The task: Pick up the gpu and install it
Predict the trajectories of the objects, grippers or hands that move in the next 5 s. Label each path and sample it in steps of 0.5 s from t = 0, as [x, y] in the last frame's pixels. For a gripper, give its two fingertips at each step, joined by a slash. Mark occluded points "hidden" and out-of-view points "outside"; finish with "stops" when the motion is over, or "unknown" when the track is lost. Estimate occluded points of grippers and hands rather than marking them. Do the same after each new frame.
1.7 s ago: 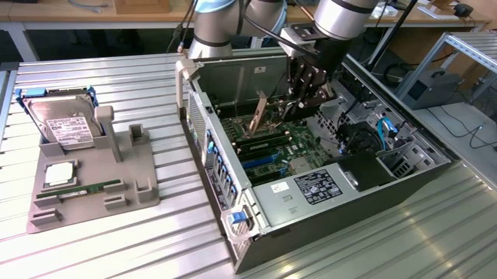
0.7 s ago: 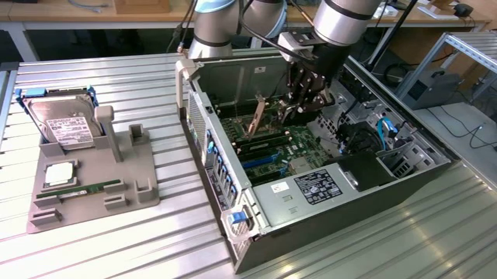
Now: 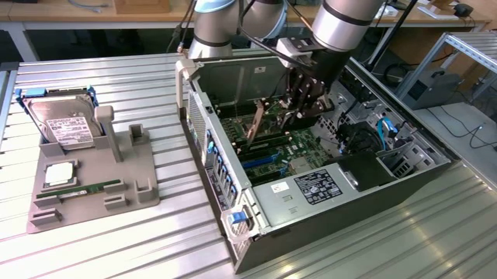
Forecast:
black graphics card with metal bracket: [281, 120] [277, 126] [272, 133] [268, 138] [265, 142] [262, 146] [261, 147] stops
gripper: [336, 114]/[340, 120] [331, 118]/[335, 124] [327, 123]/[331, 129] [321, 130]/[325, 136] [316, 135]/[320, 142] [314, 139]/[317, 145] [311, 141]/[315, 147] stops

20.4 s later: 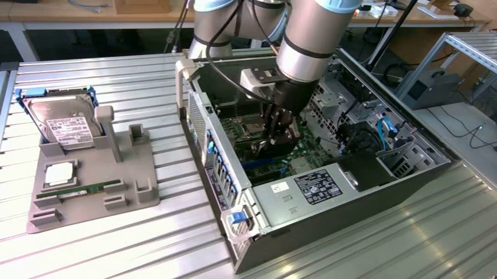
gripper: [311, 138]/[314, 144] [315, 135]/[319, 141] [319, 134]/[322, 140] [321, 136]/[325, 142] [316, 135]/[320, 141] [310, 137]/[313, 142] [307, 138]/[311, 143] [307, 138]/[310, 144] stops

